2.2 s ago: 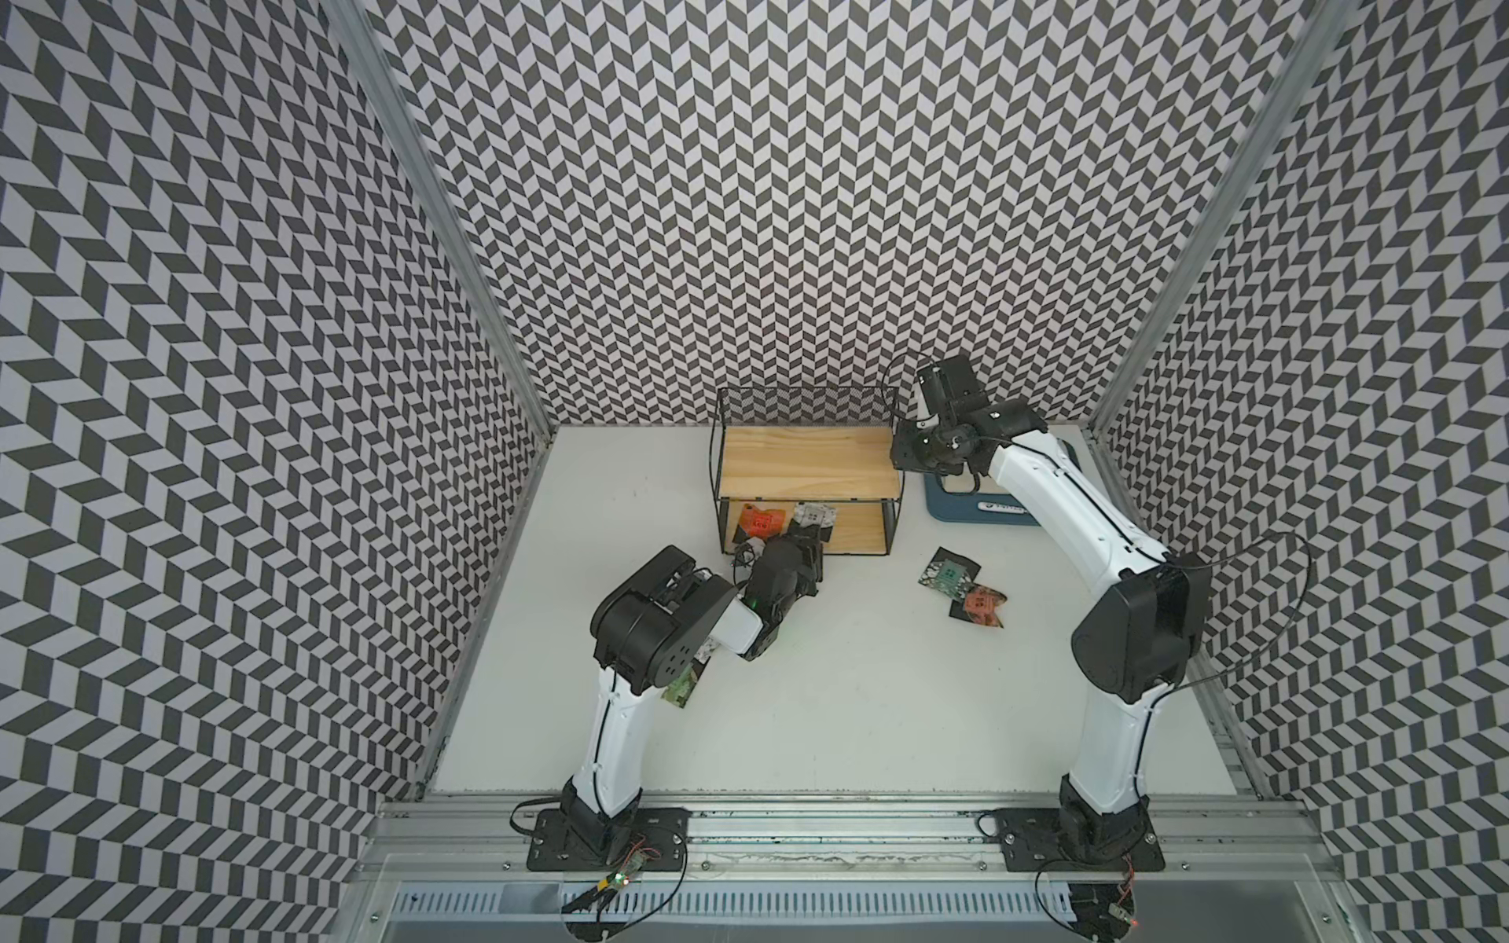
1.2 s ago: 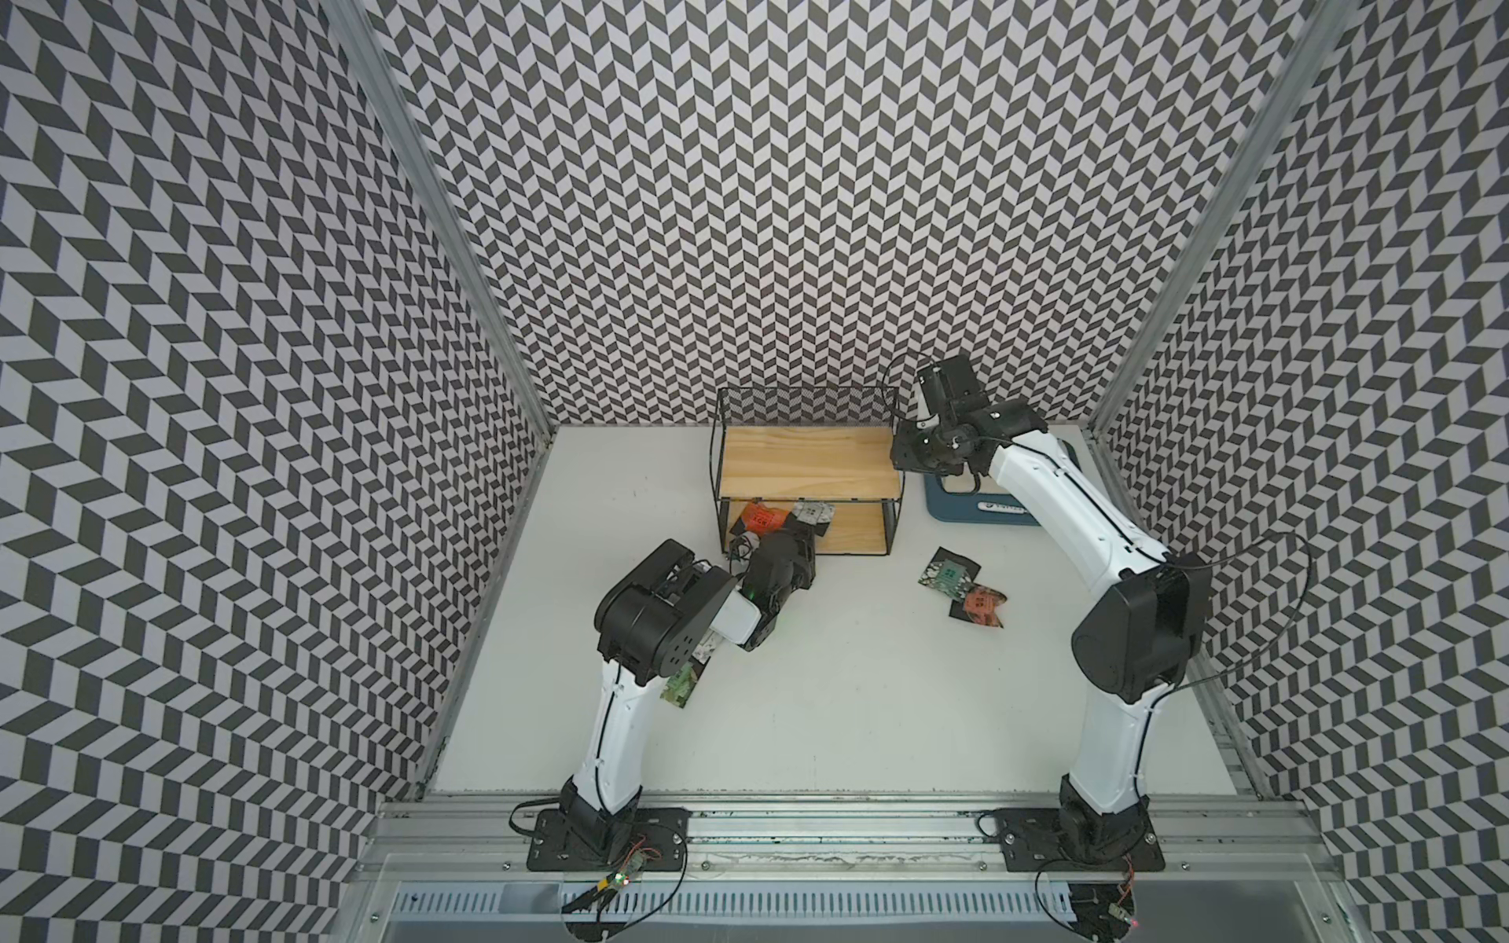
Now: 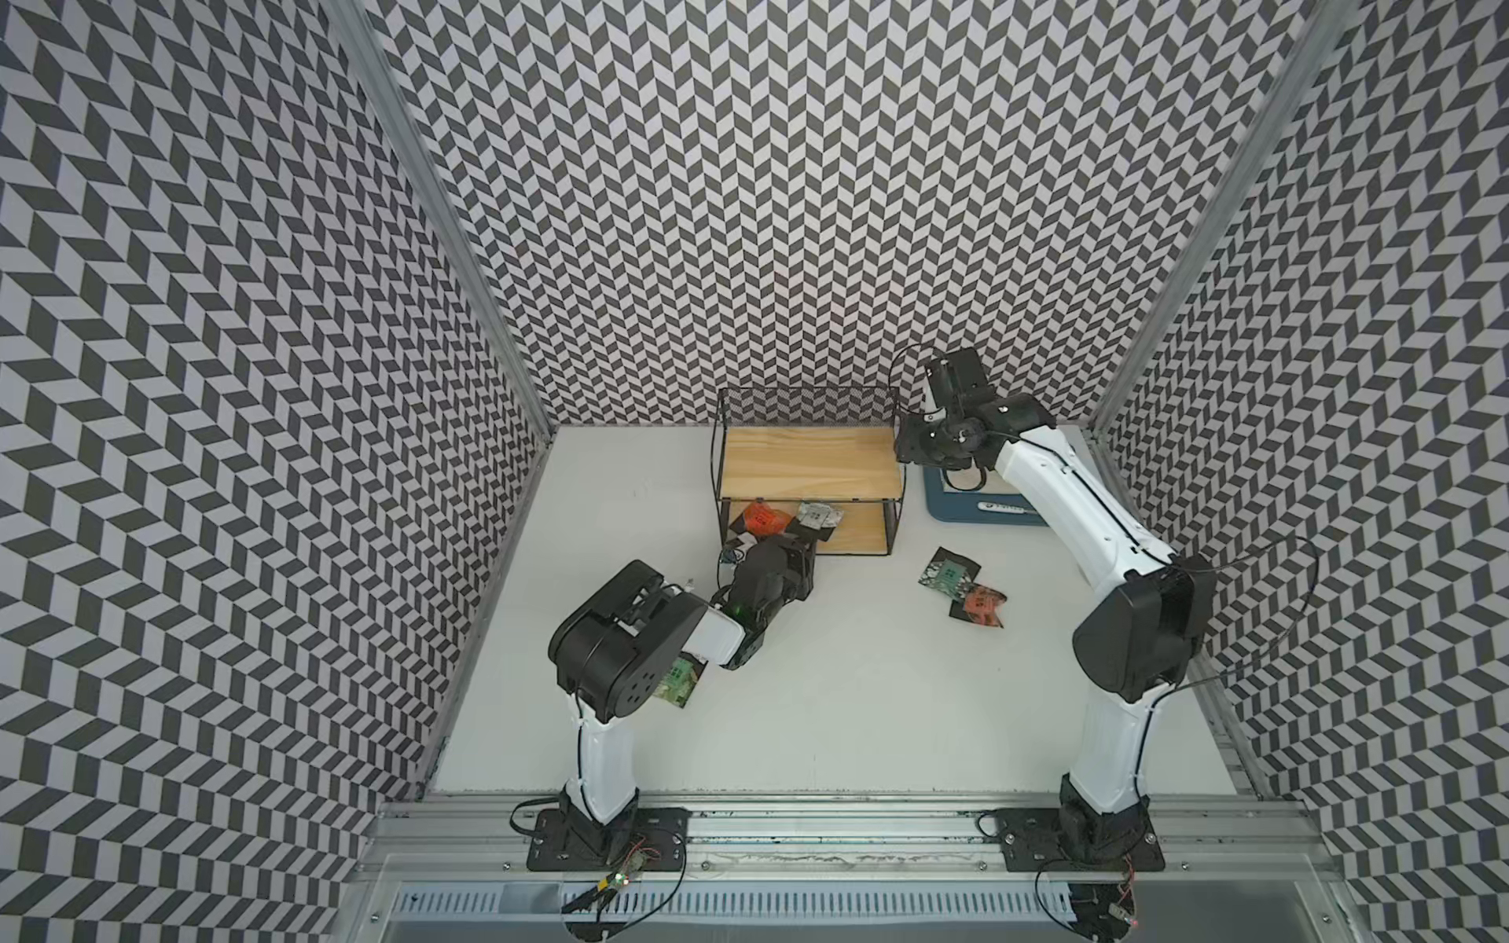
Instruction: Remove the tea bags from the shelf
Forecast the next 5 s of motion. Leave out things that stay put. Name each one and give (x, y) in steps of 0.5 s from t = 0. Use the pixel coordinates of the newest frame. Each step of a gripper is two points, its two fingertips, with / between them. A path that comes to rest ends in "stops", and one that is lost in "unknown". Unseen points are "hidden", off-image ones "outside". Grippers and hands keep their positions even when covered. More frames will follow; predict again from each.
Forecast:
white and black tea bag: (816, 521) (789, 581) (758, 633) (736, 655) stops
robot's left gripper: (815, 536)/(815, 535) (803, 581)/(803, 581) (742, 657)/(742, 657) (717, 687)/(726, 671) (702, 656)/(721, 625) (658, 476)/(692, 451) (677, 414)/(712, 401) (701, 410)/(733, 402) (708, 423)/(737, 418) stops
robot's right gripper: (897, 446)/(926, 450) (893, 433)/(928, 438) (890, 434)/(929, 439) (884, 487)/(923, 490) (867, 514)/(901, 514) (818, 581)/(853, 572) (767, 583)/(801, 572) (765, 584)/(798, 574) (758, 578)/(793, 572) (751, 538)/(773, 552) (765, 525)/(780, 545)

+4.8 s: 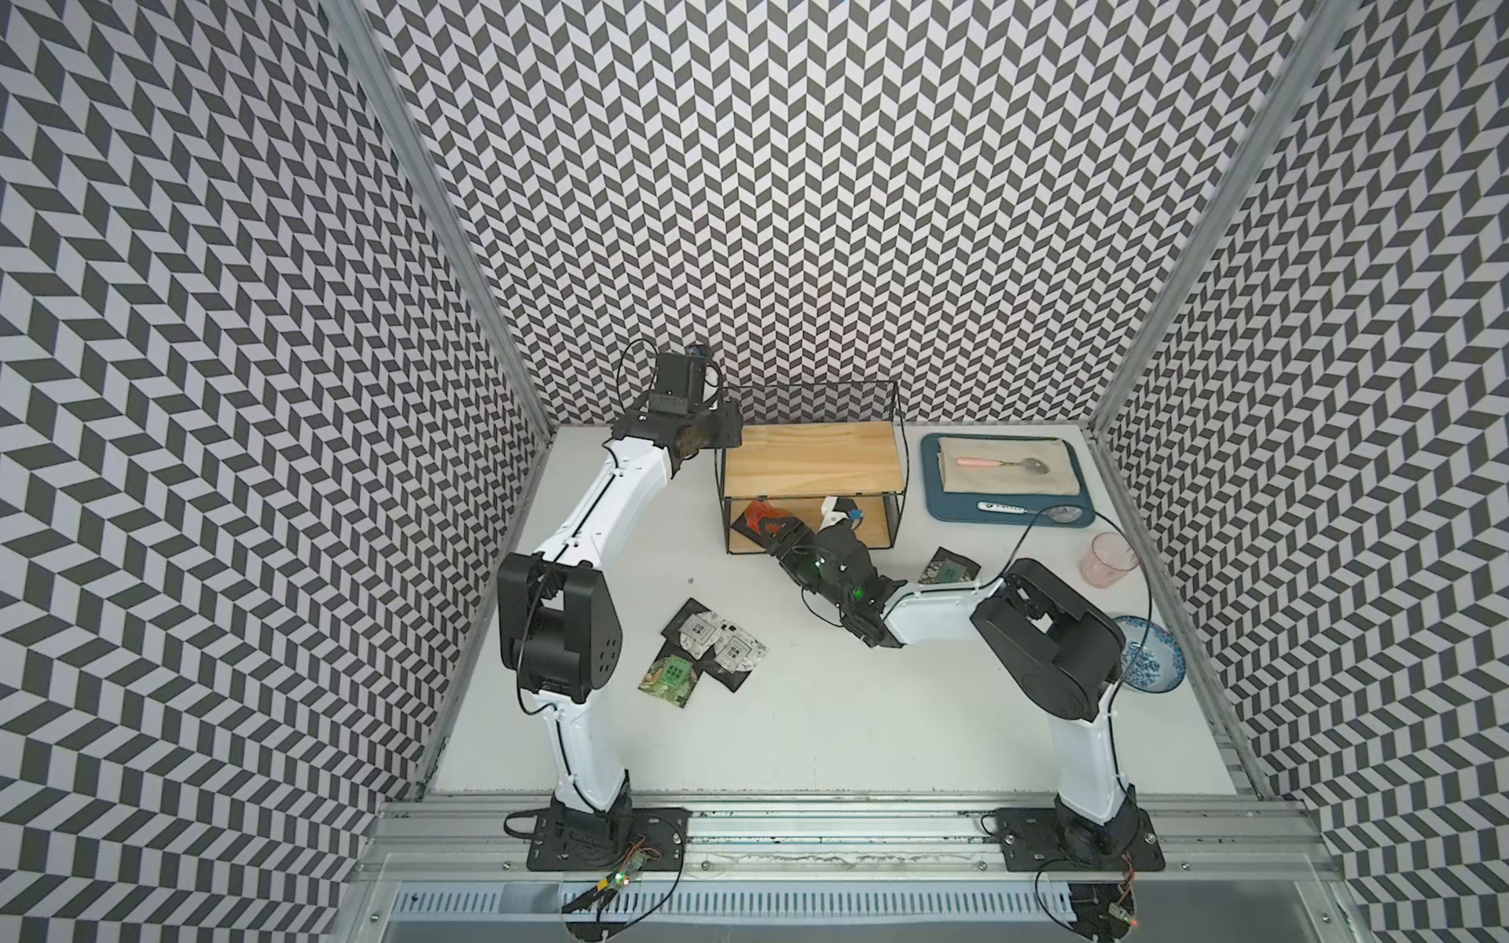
robot's right gripper: (760, 522)/(776, 541) (769, 528)/(783, 549) (783, 520)/(794, 542) (783, 510)/(792, 531) (779, 497)/(787, 519) (770, 495)/(779, 518) (764, 505)/(771, 522) (771, 498)/(781, 518) (752, 492)/(765, 511) (732, 498)/(747, 514) (731, 508)/(739, 517)

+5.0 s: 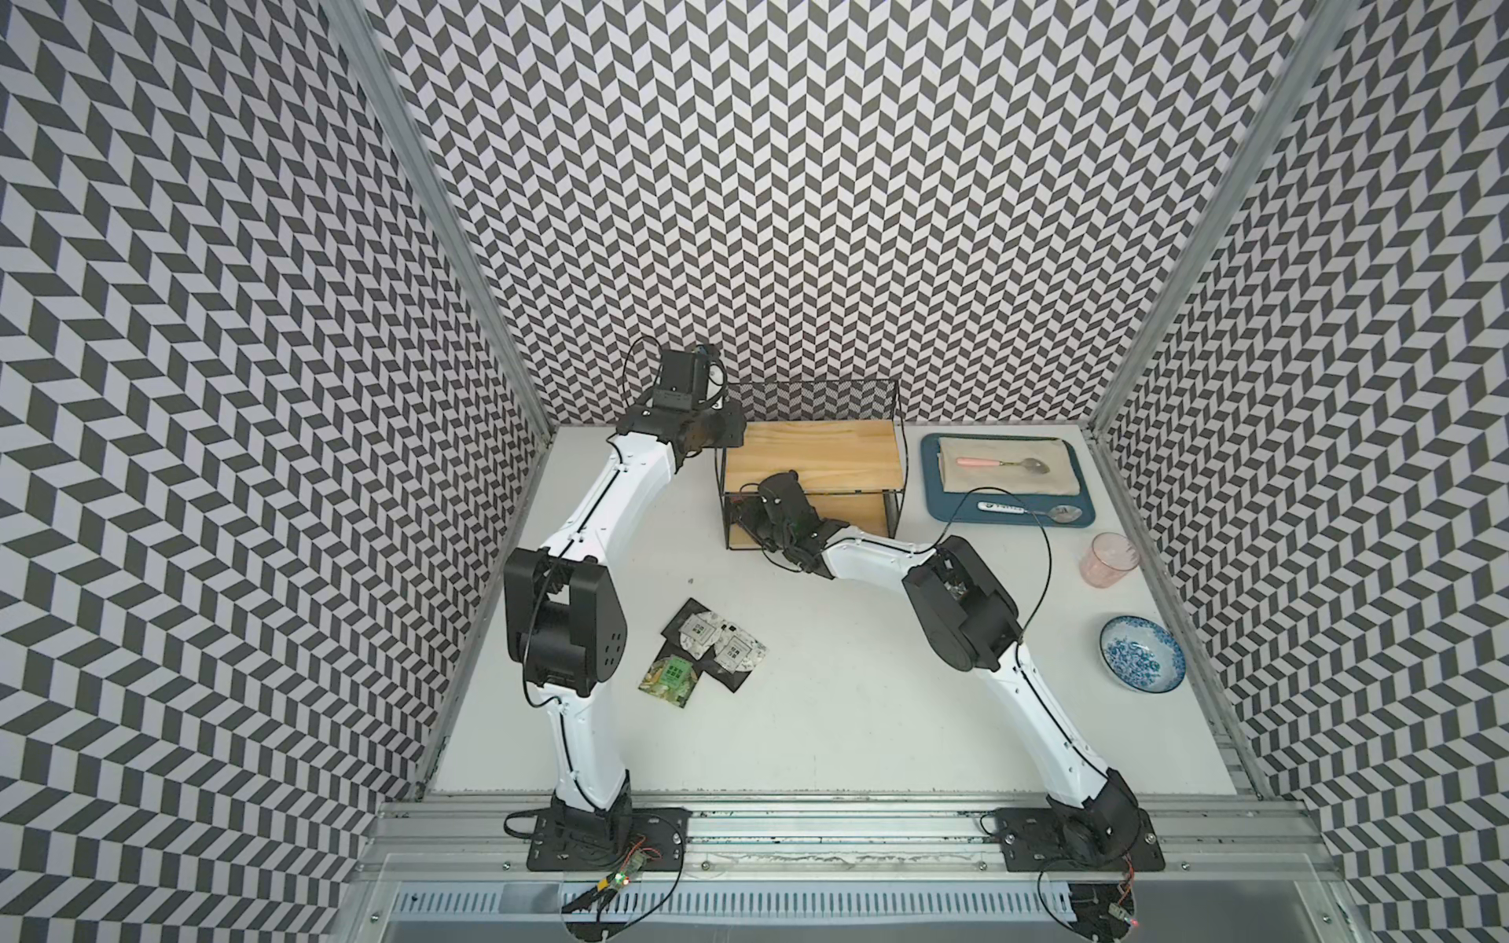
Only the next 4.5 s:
red and black tea bag: (745, 507) (752, 512) (796, 542) (839, 573) (946, 582) (943, 604) stops
robot's left gripper: (723, 423)/(747, 422) (723, 423)/(747, 422) (721, 422)/(747, 421) (717, 420)/(748, 420) (716, 421)/(747, 420) (711, 423)/(746, 422) (649, 428)/(713, 416) (600, 578)/(664, 564) (587, 552)/(646, 540) (588, 541)/(646, 528)
robot's right gripper: (731, 508)/(739, 517) (745, 523)/(745, 524) (770, 564)/(770, 565) (839, 590)/(840, 590) (952, 597)/(954, 598) (939, 599)/(972, 614) (947, 514)/(1002, 539) (963, 512)/(1025, 522) (985, 546)/(1047, 550) (1001, 542)/(1061, 548)

